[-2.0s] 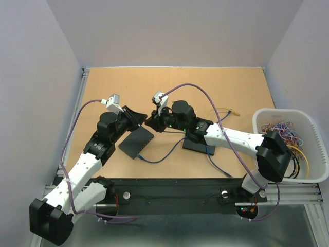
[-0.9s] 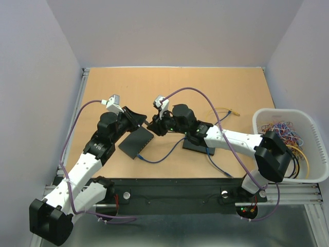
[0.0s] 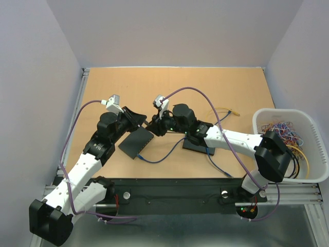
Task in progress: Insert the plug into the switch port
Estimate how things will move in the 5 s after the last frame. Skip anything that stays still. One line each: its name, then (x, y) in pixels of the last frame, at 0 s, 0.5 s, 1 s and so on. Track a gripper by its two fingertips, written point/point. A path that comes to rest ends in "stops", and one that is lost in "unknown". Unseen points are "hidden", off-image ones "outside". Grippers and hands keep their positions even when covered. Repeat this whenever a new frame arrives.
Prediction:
black network switch: (136, 142) (136, 142) (136, 142) (136, 142) (136, 142) (135, 142) (135, 141) (137, 139) (142, 137) stops
grey ethernet cable: (183, 133) (186, 135) (191, 138) (195, 143) (188, 149) (185, 151) (184, 150) (187, 146) (193, 143) stops
blue ethernet cable: (176, 146) (176, 146) (176, 146) (176, 147) (177, 149) (177, 150) (177, 149) (180, 145) (184, 145) stops
robot's left gripper: (144, 116)/(145, 116) (144, 116)/(145, 116) (141, 118)/(146, 116) (125, 125)/(133, 120) (120, 132)/(128, 126) (122, 134)/(130, 127) (126, 133)/(133, 128) (127, 132)/(134, 128) (133, 131)/(139, 127) (136, 131)/(141, 128) (136, 130)/(141, 128)
robot's right gripper: (145, 129)/(147, 125) (145, 127)/(146, 126) (146, 128)/(147, 127) (154, 148)/(155, 147) (150, 153)/(151, 152) (147, 154)/(148, 153) (146, 151)/(148, 151) (148, 147)/(150, 146) (154, 146)/(155, 145) stops

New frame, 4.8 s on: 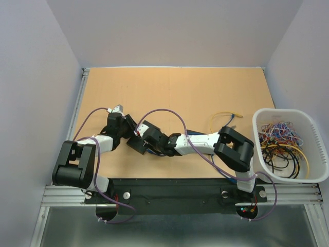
black network switch: (143, 137) (144, 136) (144, 133) (145, 130) (141, 128) stops
grey ethernet cable: (195, 143) (195, 142) (197, 139) (198, 137) (196, 136) (194, 135) stops
yellow ethernet cable: (218, 123) (218, 123) (221, 125) (222, 126) (222, 126) (222, 126) (222, 126) (222, 126) (222, 127) (221, 128) (195, 140)
blue ethernet cable: (186, 144) (186, 143) (188, 139) (189, 137) stops
robot's left gripper: (136, 131)/(141, 128) (137, 129)/(142, 127) (136, 129)/(141, 126) (139, 124)/(145, 121) (131, 122)/(136, 119) (131, 124)/(136, 120) (124, 115)/(130, 110) (121, 111)/(128, 107) (117, 115)/(125, 112) (116, 115)/(124, 112) (123, 118)/(130, 115)
robot's right gripper: (155, 146)/(156, 144) (155, 143)/(156, 142) (156, 138)/(157, 137) (157, 135)/(158, 134) (150, 132)/(151, 131) (146, 129)/(157, 120) (179, 107)/(194, 105) (206, 108)/(220, 111) (211, 111)/(223, 115) (214, 112)/(214, 112) (171, 125)/(171, 125)

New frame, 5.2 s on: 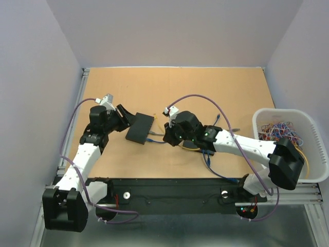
yellow ethernet cable: (184, 146) (177, 148) (174, 147) (166, 152) (159, 154) (156, 150) (158, 154) (159, 153) (165, 148) (167, 147) (167, 147)
robot's left gripper: (131, 121)/(138, 117) (143, 119)/(148, 115) (143, 119)/(147, 116) (144, 118)/(145, 117) (143, 117)/(144, 117) (145, 116)/(146, 116) (146, 118)/(147, 118) (142, 114)/(146, 115) (134, 110)/(141, 108) (140, 117)/(148, 116) (144, 118)/(147, 118)
robot's right gripper: (164, 138)/(164, 138) (157, 145)/(157, 145) (153, 144)/(154, 144) (153, 150)/(154, 149) (147, 145)/(154, 138) (146, 137)/(148, 133) (139, 137)/(139, 136) (140, 136)/(140, 136) (147, 131)/(147, 131) stops

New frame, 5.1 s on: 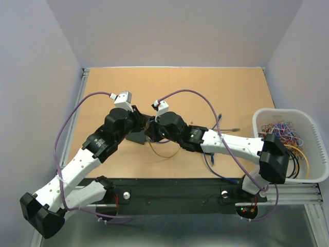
yellow ethernet cable: (167, 147) (168, 147) (175, 155) (183, 164) (189, 171) (191, 171) (188, 174) (189, 175) (186, 169) (182, 161) (177, 156)
robot's left gripper: (145, 118)/(147, 118) (145, 118)/(147, 118) (158, 118)/(159, 119) (167, 123)/(167, 124) (167, 122)/(168, 123) (168, 122)/(168, 123) (169, 121)/(169, 122) (168, 118)/(171, 124) (151, 112)/(160, 113) (127, 117)/(136, 113) (129, 119)/(137, 115)
robot's right gripper: (146, 131)/(146, 131) (141, 134)/(151, 130) (172, 131)/(175, 124) (171, 136)/(170, 130) (168, 134)/(167, 131) (168, 132)/(167, 130) (167, 131)/(167, 130) (168, 131)/(167, 130) (174, 132)/(175, 132) (173, 126)/(174, 126) (165, 129)/(166, 128)

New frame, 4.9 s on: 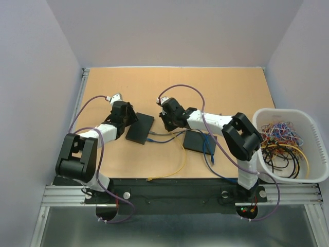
yellow ethernet cable: (178, 156) (172, 158) (172, 157) (169, 155) (169, 154) (170, 155) (170, 155) (171, 155) (170, 155) (170, 155) (172, 158)
robot's left gripper: (128, 119)/(136, 115) (133, 119)/(141, 116) (134, 119)/(142, 116) (135, 118)/(143, 116) (136, 117)/(144, 115) (137, 117)/(144, 114) (137, 117)/(144, 114) (138, 116)/(146, 114) (138, 116)/(146, 114) (140, 115)/(148, 114) (146, 114)/(153, 114)
robot's right gripper: (166, 128)/(168, 127) (156, 130)/(157, 130) (158, 129)/(159, 128) (158, 128)/(159, 127) (158, 128)/(159, 127) (158, 128)/(159, 127) (158, 128)/(159, 127) (158, 129)/(159, 128) (158, 130)/(159, 129) (159, 130)/(160, 129) (161, 131)/(162, 130)

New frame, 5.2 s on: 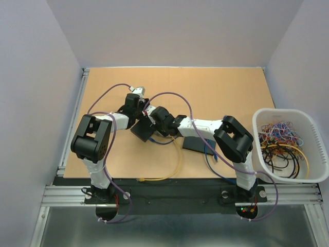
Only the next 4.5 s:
black network switch: (147, 126) (147, 126) (148, 127) (146, 126) (139, 121) (134, 110) (135, 98) (133, 87) (132, 83) (132, 83)
grey ethernet cable: (198, 131) (199, 131) (199, 131) (198, 130) (192, 128) (181, 126) (175, 123) (169, 122) (166, 122) (166, 122)
yellow ethernet cable: (173, 159) (174, 158) (175, 157) (174, 155) (169, 152) (158, 148) (147, 140) (122, 119) (112, 110) (112, 110)
blue ethernet cable: (189, 137) (190, 137) (191, 137) (190, 136) (185, 135) (171, 133) (160, 129) (147, 123) (141, 120) (141, 120)
black network switch: (199, 143) (199, 143) (199, 143) (199, 143) (199, 143) (199, 143) (199, 143) (194, 142) stops
robot's left gripper: (147, 114)/(154, 113) (148, 114)/(154, 113) (147, 116)/(153, 115) (145, 115)/(152, 113) (135, 113)/(147, 109) (123, 106)/(136, 99) (113, 99)/(128, 91) (112, 107)/(128, 101) (110, 109)/(126, 103) (123, 120)/(137, 115)
robot's right gripper: (161, 131)/(162, 129) (161, 129)/(162, 128) (162, 129)/(163, 128) (160, 127)/(161, 126) (155, 123)/(156, 122) (147, 116)/(148, 115) (147, 104)/(148, 104) (142, 93)/(143, 94) (129, 98)/(134, 100) (161, 91)/(174, 93)

